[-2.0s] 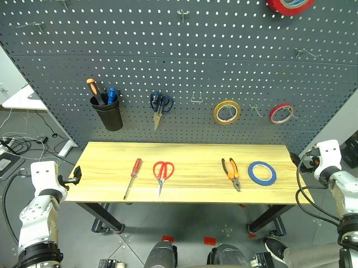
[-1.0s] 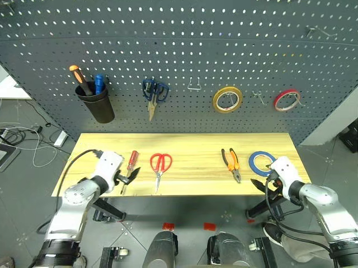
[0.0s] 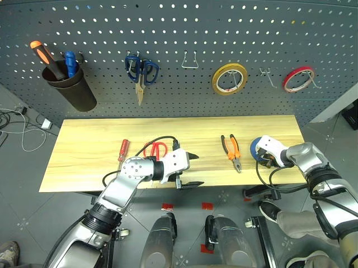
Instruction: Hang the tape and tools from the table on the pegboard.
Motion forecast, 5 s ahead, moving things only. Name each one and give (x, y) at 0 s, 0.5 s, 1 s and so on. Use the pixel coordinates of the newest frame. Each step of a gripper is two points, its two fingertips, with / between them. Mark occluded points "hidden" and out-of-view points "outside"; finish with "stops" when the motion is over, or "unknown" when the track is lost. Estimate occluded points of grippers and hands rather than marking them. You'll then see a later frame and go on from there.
blue tape roll: (265, 150) (278, 149) (278, 85) (260, 79) (263, 80) (261, 80) (259, 79) (263, 79) (266, 80) stops
orange and black pliers: (232, 152) (232, 151) (231, 150) (231, 150) (232, 150) (229, 144) (227, 137) (183, 47) (185, 15) (189, 32) (190, 39)
left gripper: (199, 157)/(204, 183) (203, 131)/(216, 153) (200, 111)/(216, 133) (182, 128)/(195, 149) (168, 147)/(175, 171) (165, 144)/(174, 167) (162, 141)/(173, 162) (141, 123)/(162, 137) (143, 101)/(166, 114) (144, 110)/(167, 121) (145, 133)/(165, 140)
right gripper: (260, 161)/(267, 157) (275, 162)/(278, 160) (265, 102)/(269, 99) (239, 130)/(257, 115) (222, 146)/(239, 143) (223, 144)/(235, 142) (224, 140)/(230, 138) (180, 65)/(187, 63) (182, 27)/(190, 25) (184, 61)/(192, 57) (180, 96)/(193, 87)

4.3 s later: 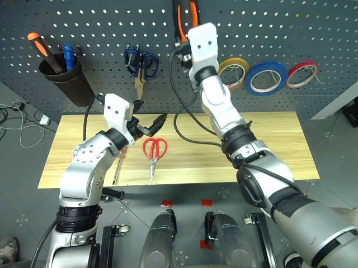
orange and black pliers: (188, 29) (190, 36) (191, 43) (193, 49) (193, 49) (192, 49) (194, 49) (192, 49) (190, 49) (190, 47) (191, 44)
red-handled scissors: (154, 155) (154, 155) (155, 156) (155, 156) (156, 155) (147, 143) (130, 112) (138, 87) (137, 78) (135, 75) (135, 73)
left gripper: (144, 100)/(167, 113) (145, 124)/(165, 133) (145, 147)/(164, 152) (147, 165)/(160, 166) (151, 164)/(155, 164) (141, 152)/(145, 153) (121, 124)/(125, 125) (129, 100)/(132, 102) (125, 118)/(143, 120) (109, 147)/(134, 148) (108, 152)/(128, 153)
right gripper: (185, 46)/(192, 45) (182, 82)/(192, 75) (178, 117)/(193, 106) (178, 153)/(195, 136) (191, 174)/(202, 154) (199, 165)/(211, 143) (202, 142)/(218, 119) (200, 129)/(217, 107) (197, 131)/(215, 112) (181, 153)/(196, 131) (172, 168)/(184, 143)

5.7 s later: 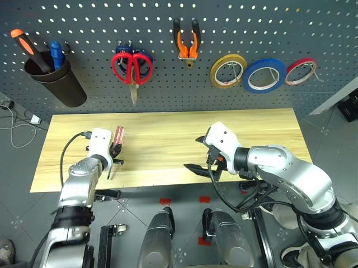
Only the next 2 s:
blue tape roll: (265, 76) (268, 82) (266, 85) (261, 84) (262, 88)
orange and black pliers: (187, 44) (196, 50) (196, 53) (192, 53) (194, 58)
red-handled scissors: (133, 73) (143, 75) (143, 77) (139, 78) (143, 80)
red-handled screwdriver: (116, 148) (66, 76) (38, 27) (39, 24) (58, 52)
left gripper: (115, 144)/(120, 145) (66, 77)/(74, 78) (36, 19)/(46, 18) (32, 7)/(42, 4) (53, 23)/(85, 30)
right gripper: (183, 165)/(195, 140) (177, 132)/(196, 110) (171, 118)/(193, 96) (164, 122)/(186, 98) (166, 122)/(187, 98)

